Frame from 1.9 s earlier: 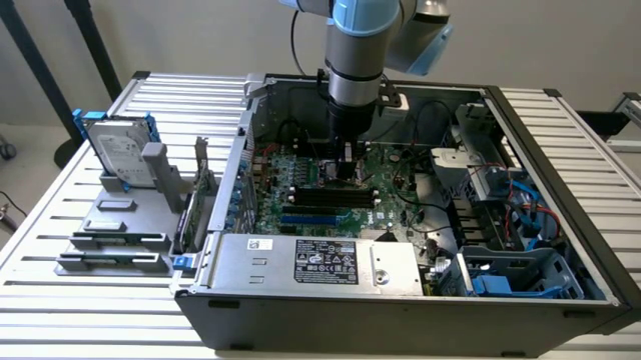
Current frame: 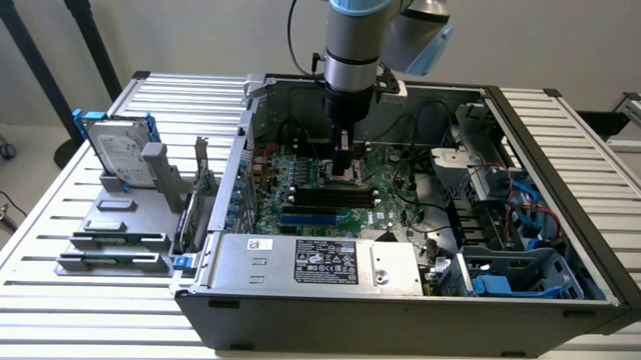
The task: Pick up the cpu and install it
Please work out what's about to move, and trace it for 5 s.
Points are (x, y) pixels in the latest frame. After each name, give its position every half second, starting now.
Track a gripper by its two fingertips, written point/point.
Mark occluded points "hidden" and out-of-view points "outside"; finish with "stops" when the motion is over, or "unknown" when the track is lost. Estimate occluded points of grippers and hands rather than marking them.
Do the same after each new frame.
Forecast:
gripper: (338, 176)/(337, 156) (330, 172)/(329, 158) (319, 167)/(319, 161) (313, 164)/(313, 164) (313, 164)/(313, 164) (313, 164)/(313, 164) (313, 164)/(313, 164) (321, 157)/(321, 157) (333, 150)/(333, 149) (346, 148)/(346, 148) (358, 149)/(358, 148)

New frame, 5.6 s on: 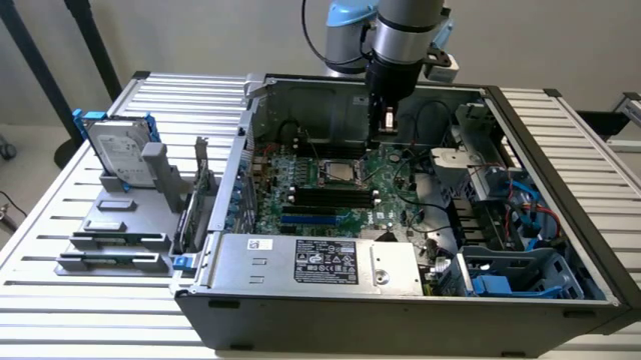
metal CPU socket retention frame: (375, 162) (375, 162) (375, 162) (375, 162) (374, 161) (372, 160) (367, 158) (360, 159) (352, 163) (343, 168) (342, 169)
gripper: (373, 149)/(373, 149) (385, 149)/(385, 149) (395, 151)/(395, 150) (395, 155)/(395, 154) (394, 158)/(394, 158) (386, 158)/(386, 158) (379, 157)/(379, 157) (372, 157)/(372, 157) (364, 159)/(364, 158) (354, 160)/(354, 160) (342, 161)/(342, 161)

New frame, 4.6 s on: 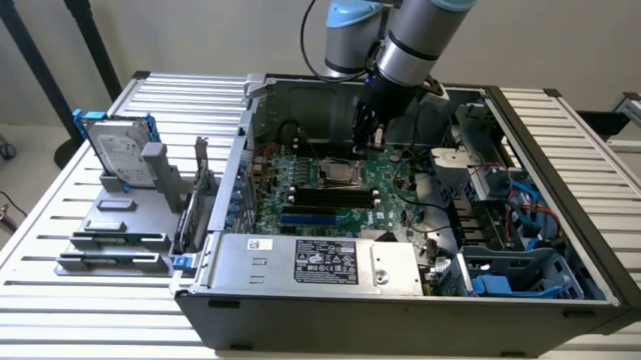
gripper: (351, 160)/(351, 160) (339, 161)/(339, 161) (329, 163)/(329, 163) (327, 166)/(327, 166) (323, 170)/(323, 169) (322, 171)/(322, 171) stops

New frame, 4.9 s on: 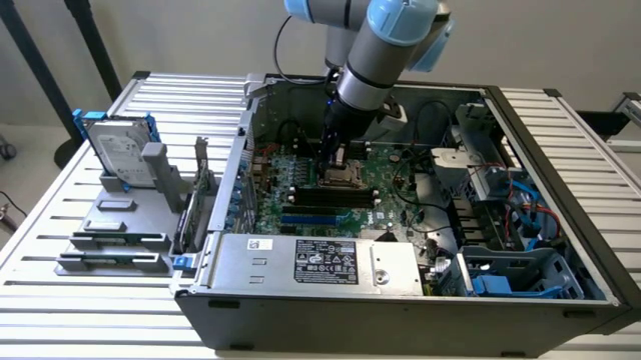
gripper: (320, 174)/(320, 174) (318, 171)/(318, 171) (311, 169)/(311, 169) (307, 169)/(307, 168) (307, 169)/(307, 168) (307, 169)/(307, 168) (307, 169)/(307, 168) (297, 167)/(297, 167) (291, 164)/(291, 163) (290, 160)/(290, 160) (291, 157)/(291, 157)

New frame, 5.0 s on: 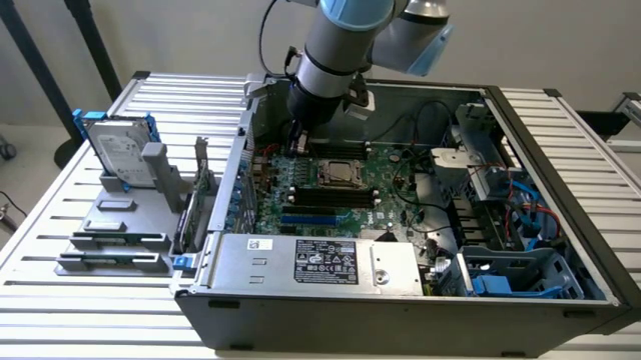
gripper: (291, 157)/(291, 157) (292, 156)/(292, 156) (294, 155)/(294, 155) (295, 152)/(296, 152) (297, 148)/(297, 147) (297, 144)/(297, 144) (296, 145)/(296, 145) (292, 147)/(292, 147) (291, 144)/(291, 144) (292, 141)/(292, 141) (294, 138)/(294, 138)

